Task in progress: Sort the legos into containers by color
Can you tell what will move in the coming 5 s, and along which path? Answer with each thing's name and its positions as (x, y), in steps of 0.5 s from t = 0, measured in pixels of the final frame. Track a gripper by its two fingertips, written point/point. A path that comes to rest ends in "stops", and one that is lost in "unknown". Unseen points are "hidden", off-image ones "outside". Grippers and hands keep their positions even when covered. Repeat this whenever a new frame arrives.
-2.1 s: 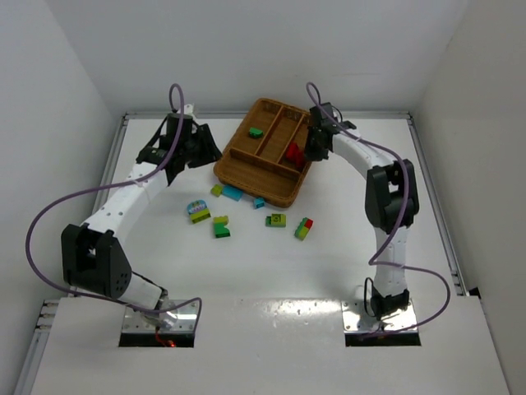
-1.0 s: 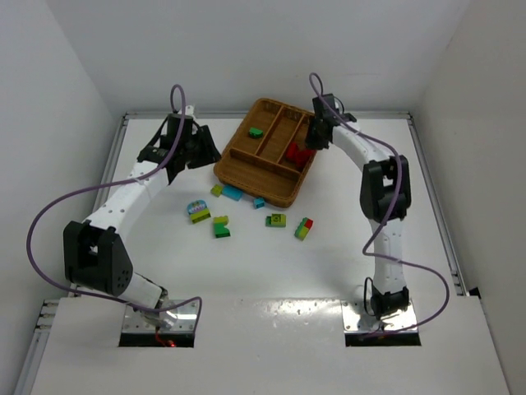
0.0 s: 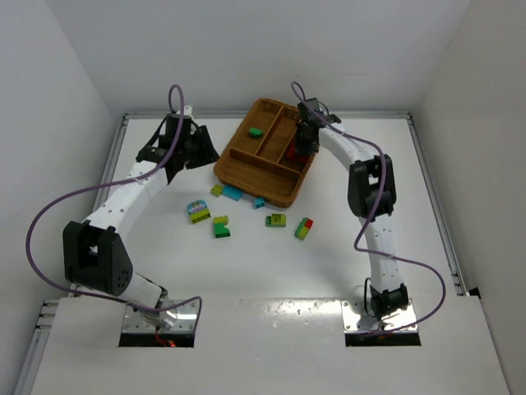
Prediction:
robot's right gripper: (300, 154)/(301, 155) (309, 148)/(312, 148) (309, 135)/(324, 140) (305, 139)/(319, 143) (304, 144)/(317, 147) (301, 139)/(315, 142) (296, 134)/(311, 138) (300, 139)/(317, 143) (302, 130)/(318, 136) (294, 134)/(309, 139) (309, 141)/(321, 145)

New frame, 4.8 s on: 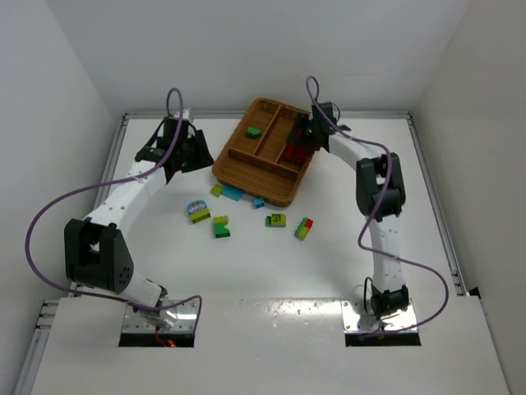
small red brick: (308, 223) (308, 224) (305, 231) (304, 233) hidden hidden hidden hidden hidden hidden (295, 198)
long green brick: (300, 228) (300, 229) (296, 234) (296, 234) (302, 233) (303, 232) (297, 223) (290, 214) (288, 205) (288, 204) (288, 200)
small lime brick: (302, 234) (302, 234) (297, 238) (297, 238) (304, 237) (306, 236) (301, 225) (295, 215) (292, 209) stops
robot's left gripper: (200, 164)/(212, 160) (201, 168)/(214, 165) (208, 171)/(220, 168) (208, 173)/(221, 170) (209, 173)/(221, 170) (210, 173)/(222, 171) (235, 185)/(254, 182) (268, 207)/(280, 206) (264, 205)/(280, 203) (281, 208)/(292, 206) (285, 210)/(290, 209)
robot's right gripper: (289, 140)/(303, 145) (315, 183)/(333, 189) (298, 225)/(320, 230) (286, 236)/(311, 237) (301, 237)/(323, 235) (298, 228)/(311, 232) (295, 213)/(303, 214) (286, 209)/(293, 208) (286, 200)/(293, 203) (285, 197)/(292, 201) (282, 196)/(289, 200)

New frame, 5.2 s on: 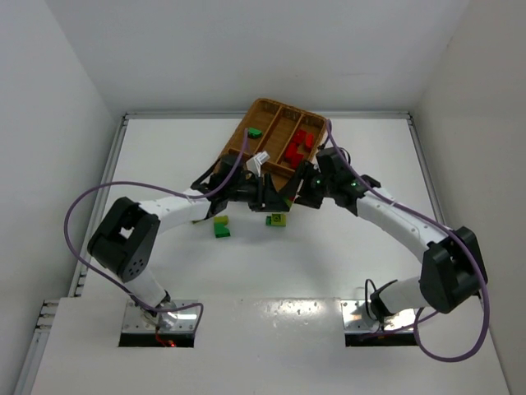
small red brick: (295, 198) (289, 189) (289, 188) hidden (307, 183) (315, 154) (305, 148) hidden hidden (302, 146) (302, 146)
long green brick: (288, 199) (282, 186) (282, 186) (275, 181) (253, 168) (238, 165) (240, 168) (249, 172) (256, 173) stops
small lime brick: (288, 205) (284, 197) (284, 196) (277, 191) (256, 177) (241, 173) (242, 176) (250, 181) (257, 183) stops
robot's left gripper: (284, 209)/(289, 208) (281, 202)/(284, 201) (282, 201)/(284, 201) (272, 192)/(274, 191) (248, 178)/(253, 176) (235, 179)/(243, 177) (236, 182)/(243, 180) (248, 185)/(253, 183) (255, 188)/(258, 187) (256, 186)/(258, 184) (255, 183)/(257, 182)
robot's right gripper: (281, 192)/(295, 199) (289, 185)/(297, 192) (284, 186)/(286, 187) (291, 188)/(294, 191) (308, 171)/(315, 174) (313, 151)/(320, 154) (295, 138)/(315, 145) (286, 162)/(301, 166) (262, 173)/(271, 175) (255, 174)/(258, 175) (253, 173)/(257, 176)

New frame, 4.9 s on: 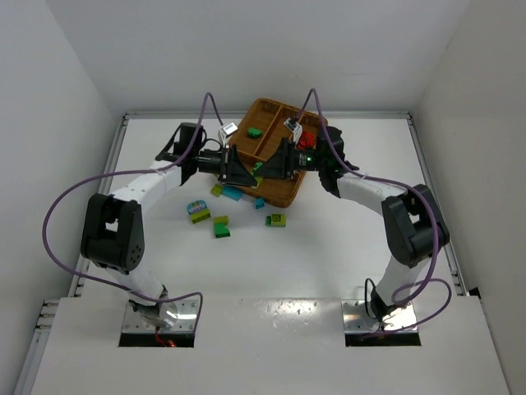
long green brick: (257, 170) (255, 169) (254, 169) (254, 168) (254, 167) (254, 165) (254, 165) hidden hidden (257, 138) (253, 129)
small lime brick: (257, 181) (256, 179) (256, 178) (256, 177) (255, 176) (257, 177) (257, 177) (251, 169) (245, 169) (242, 168) (241, 168)
robot's left gripper: (255, 184)/(257, 182) (254, 185)/(256, 183) (254, 184)/(255, 183) (252, 185)/(257, 182) (256, 183)/(259, 182) (258, 182)/(261, 181) (258, 185)/(261, 184) (253, 171)/(257, 168) (245, 173)/(256, 165) (229, 177)/(245, 170) (188, 173)/(214, 165)
robot's right gripper: (254, 173)/(257, 175) (250, 169)/(252, 171) (250, 165)/(250, 167) (251, 164)/(251, 166) (249, 165)/(250, 167) (250, 161)/(253, 164) (252, 163)/(255, 166) (245, 150)/(249, 154) (247, 140)/(251, 143) (256, 132)/(260, 135) (254, 111)/(263, 117)

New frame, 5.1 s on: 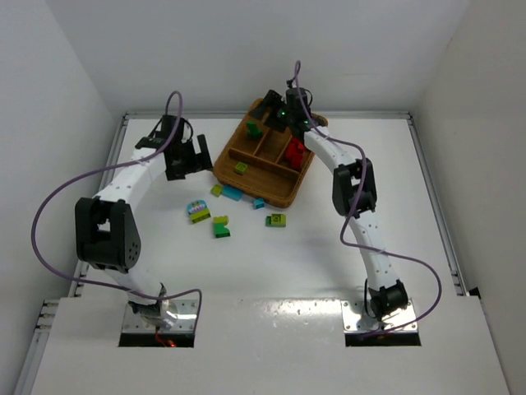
long green brick: (251, 128) (246, 148) (246, 149) (246, 149) (246, 147) (246, 145) stops
robot's left gripper: (185, 176)/(211, 169) (178, 182)/(205, 173) (177, 184)/(204, 175) (174, 185)/(201, 176) (174, 185)/(201, 177) (173, 185)/(201, 177) (173, 186)/(201, 177) (173, 186)/(200, 178) (172, 189)/(199, 180) (168, 194)/(194, 183) (154, 195)/(180, 181)
robot's right gripper: (250, 114)/(264, 122) (272, 125)/(289, 128) (269, 225)/(287, 219) (248, 213)/(267, 210) (249, 208)/(266, 205) (249, 204)/(263, 202) (251, 201)/(260, 199) (261, 155)/(271, 155) (263, 132)/(281, 134) (246, 151)/(265, 149) (229, 206)/(248, 195)

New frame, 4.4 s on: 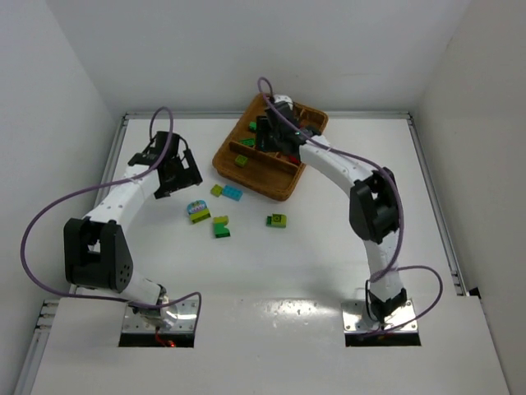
long blue brick: (232, 193) hidden hidden hidden hidden hidden (279, 137) stops
robot's left gripper: (169, 194)/(196, 183) (156, 195)/(182, 181) (152, 196)/(178, 181) (152, 198)/(178, 183) (152, 198)/(178, 184) (153, 199)/(179, 185) (154, 199)/(180, 185) (155, 202)/(181, 189) (151, 202)/(177, 187) (146, 201)/(171, 184) (144, 201)/(169, 184)
robot's right gripper: (257, 145)/(275, 145) (225, 206)/(244, 195) (226, 197)/(241, 188) (233, 205)/(240, 200) (238, 177)/(245, 173) (264, 135)/(272, 134) (267, 131)/(284, 131) (256, 143)/(273, 141) (210, 204)/(227, 196) (213, 192)/(230, 184) (216, 190)/(224, 186)

